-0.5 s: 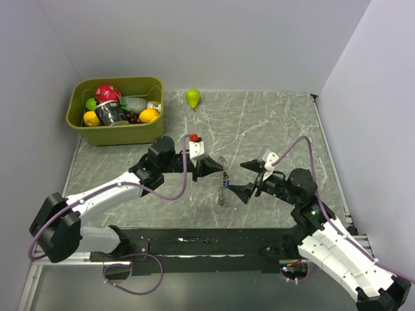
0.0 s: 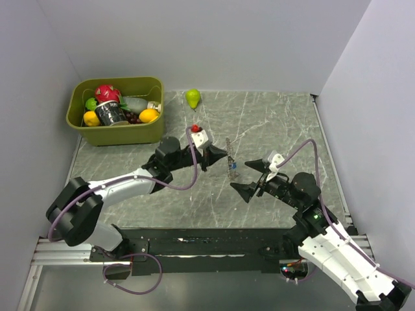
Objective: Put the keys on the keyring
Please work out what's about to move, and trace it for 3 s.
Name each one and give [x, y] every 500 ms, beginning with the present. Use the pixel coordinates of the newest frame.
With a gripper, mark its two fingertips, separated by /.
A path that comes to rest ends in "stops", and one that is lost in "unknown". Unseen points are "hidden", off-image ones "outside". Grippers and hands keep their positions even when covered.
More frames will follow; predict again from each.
large metal keyring with tagged keys: [231, 159] [223, 168] [215, 177] [208, 186] stops
robot's left gripper: [227, 153]/[227, 153] [207, 180]/[208, 181] [199, 179]/[201, 182] [188, 168]/[201, 181] [191, 162]/[205, 176] [189, 157]/[205, 169] [179, 156]/[198, 163]
robot's right gripper: [230, 182]/[243, 163] [227, 184]/[241, 166] [224, 184]/[236, 167] [221, 183]/[234, 166] [218, 179]/[230, 162] [218, 178]/[230, 162] [229, 163]/[247, 153]

